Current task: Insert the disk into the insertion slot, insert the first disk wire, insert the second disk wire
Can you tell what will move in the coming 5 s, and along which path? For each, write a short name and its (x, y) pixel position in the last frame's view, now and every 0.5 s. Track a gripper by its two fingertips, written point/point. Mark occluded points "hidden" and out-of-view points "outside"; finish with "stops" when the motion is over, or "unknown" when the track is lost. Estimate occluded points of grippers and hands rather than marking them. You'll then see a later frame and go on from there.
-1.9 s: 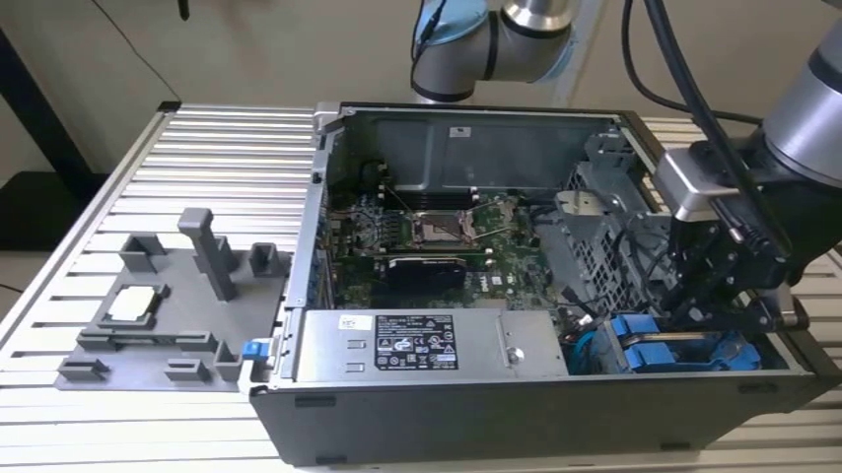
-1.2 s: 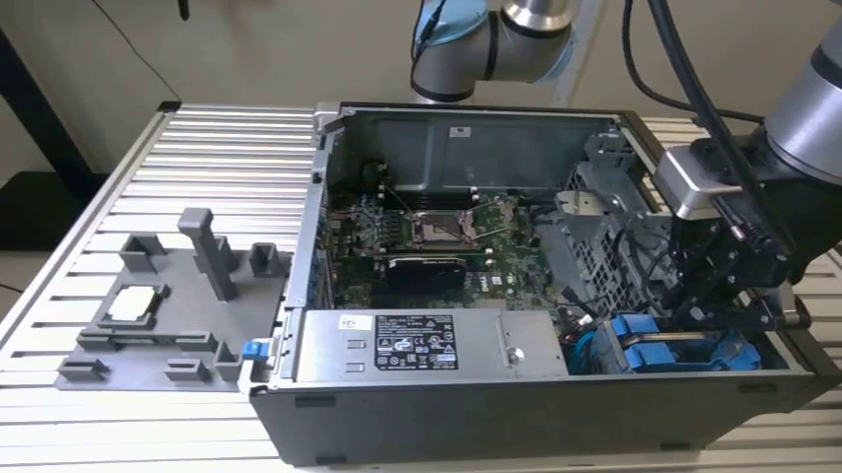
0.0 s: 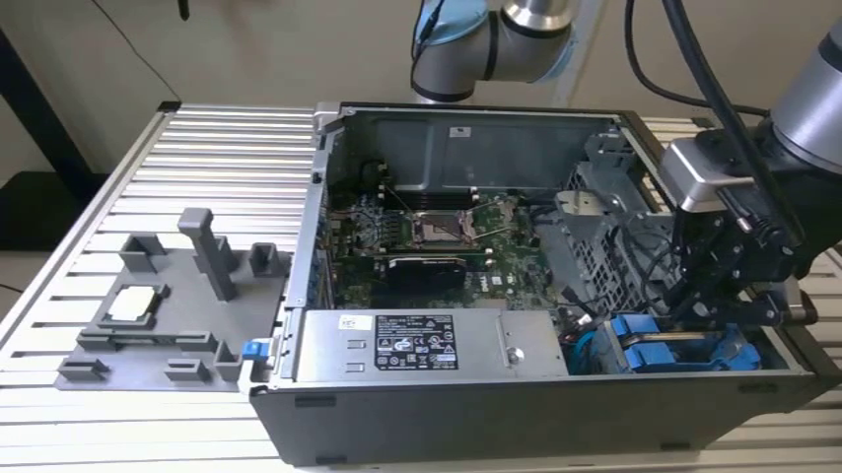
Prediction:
black disk cable: (617, 250) (599, 245) (591, 243) stops
gripper: (679, 301)/(687, 315) (680, 307)/(681, 308) (680, 301)/(681, 302) (681, 291)/(682, 291) (671, 281)/(672, 282) (659, 262)/(667, 277) (646, 249)/(656, 270) (634, 237)/(644, 257) (622, 223)/(631, 241) (620, 225)/(629, 243) (621, 231)/(631, 248)

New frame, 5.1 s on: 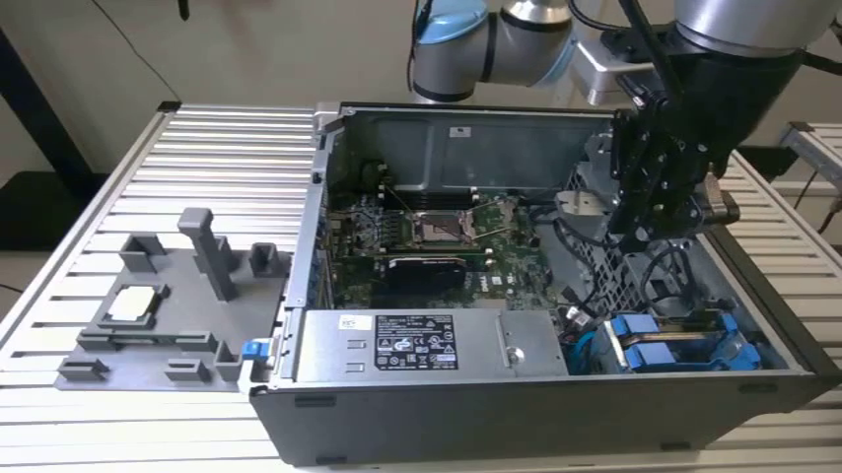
gripper: (621, 233)/(632, 250) (622, 240)/(632, 254) (626, 243)/(633, 252) (629, 249)/(630, 251) (633, 241)/(633, 242) (624, 227)/(633, 239) (612, 219)/(631, 243) (611, 220)/(631, 244) (610, 224)/(629, 248) (610, 229)/(628, 253) (612, 234)/(627, 256)

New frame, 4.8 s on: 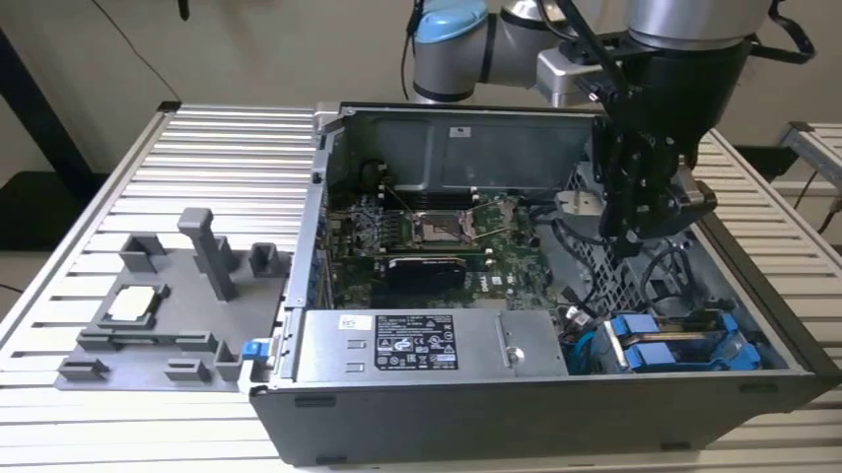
gripper: (611, 233)/(627, 255) (614, 239)/(625, 253) (618, 244)/(622, 249) (618, 246)/(621, 249) (622, 237)/(626, 243) (614, 227)/(628, 244) (612, 231)/(627, 247) (615, 235)/(624, 245) (615, 238)/(621, 245) (616, 241)/(620, 245) (623, 251)/(627, 255)

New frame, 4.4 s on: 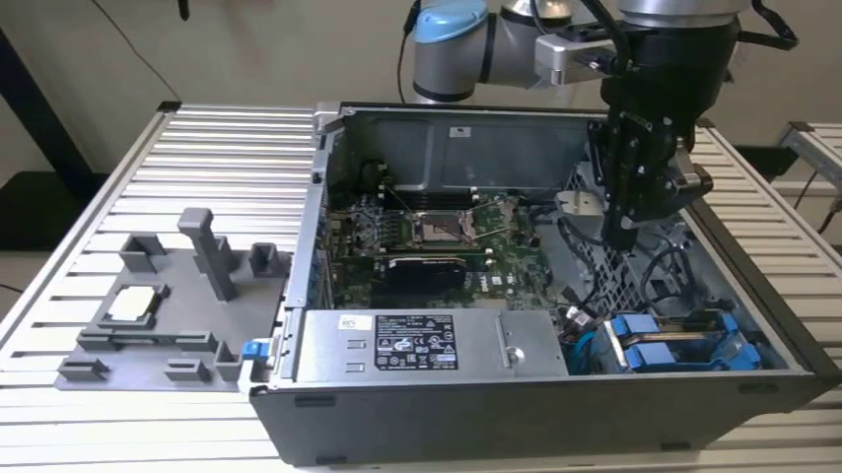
black disk cable: (587, 240) (591, 245) (594, 249) (598, 254) (602, 258) (603, 259) (600, 258) (605, 257) (610, 256) (614, 255) (617, 254)
gripper: (616, 241)/(620, 244) (622, 248)/(625, 253) (631, 262)/(635, 266) (641, 278)/(646, 283) (654, 297)/(658, 303) (653, 295)/(658, 301) (650, 287)/(654, 292) (658, 287)/(662, 293) (668, 292)/(672, 298) (679, 295)/(683, 301) (684, 292)/(688, 298)

